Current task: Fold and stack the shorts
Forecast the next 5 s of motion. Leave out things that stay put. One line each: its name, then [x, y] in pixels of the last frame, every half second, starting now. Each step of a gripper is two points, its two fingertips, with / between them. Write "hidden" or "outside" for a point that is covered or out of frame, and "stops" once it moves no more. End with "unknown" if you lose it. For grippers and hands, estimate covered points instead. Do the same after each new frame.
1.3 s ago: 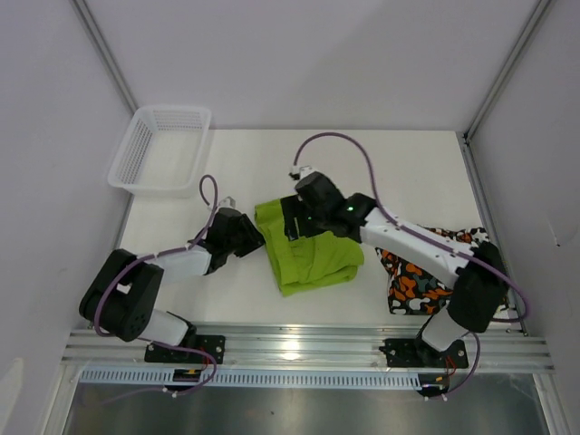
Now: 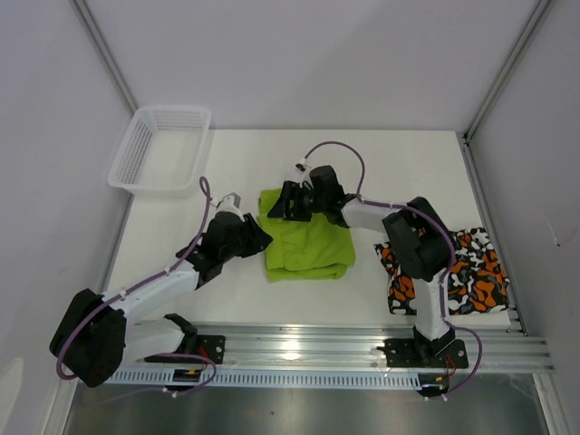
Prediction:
lime green shorts: [306, 234] [306, 234] [306, 234] [277, 243] [267, 246] [265, 246] [265, 245] [292, 244] [297, 245] [321, 239] [345, 233]
robot's left gripper: [262, 241]/[271, 238] [279, 251]/[288, 249] [281, 254]/[290, 251] [264, 204]/[272, 201] [237, 201]/[248, 197] [209, 246]/[225, 235] [204, 240]/[222, 227] [221, 247]/[238, 237] [245, 240]/[261, 233] [257, 238]/[259, 237] [283, 241]/[283, 241]
robot's right gripper: [269, 215]/[283, 217] [325, 184]/[342, 188] [332, 197]/[332, 197] [312, 269]/[334, 271] [324, 259]/[349, 264] [299, 248]/[319, 254] [301, 253]/[301, 253] [333, 252]/[333, 252] [332, 253]/[332, 253] [333, 254]/[333, 254] [354, 242]/[354, 242]

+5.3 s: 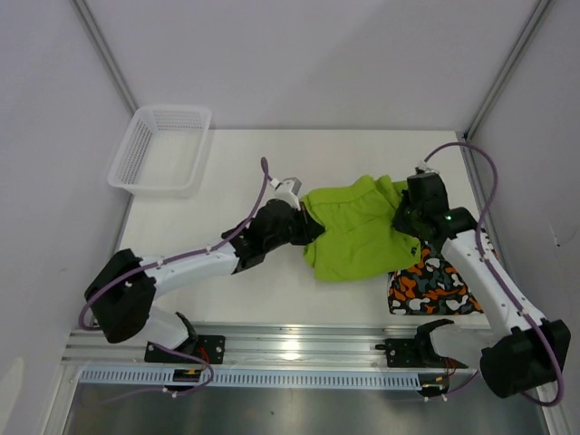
lime green shorts: [360, 229] [389, 242] [417, 255] [442, 267] [445, 272] stops
robot's left gripper: [323, 229]/[323, 229] [387, 240]/[387, 240] [415, 262]/[415, 262] [413, 259]/[413, 259] [394, 263]/[421, 266] [364, 262]/[392, 264] [335, 244]/[361, 246] [319, 249]/[346, 253] [273, 231]/[302, 235] [217, 250]/[248, 248] [212, 254]/[243, 250]
robot's right gripper: [395, 223]/[395, 223] [456, 239]/[456, 239] [492, 257]/[492, 257] [488, 263]/[488, 263] [484, 245]/[503, 274] [450, 205]/[468, 229] [394, 224]/[402, 235] [386, 239]/[394, 252] [350, 221]/[376, 216] [342, 242]/[371, 234] [340, 243]/[369, 235]

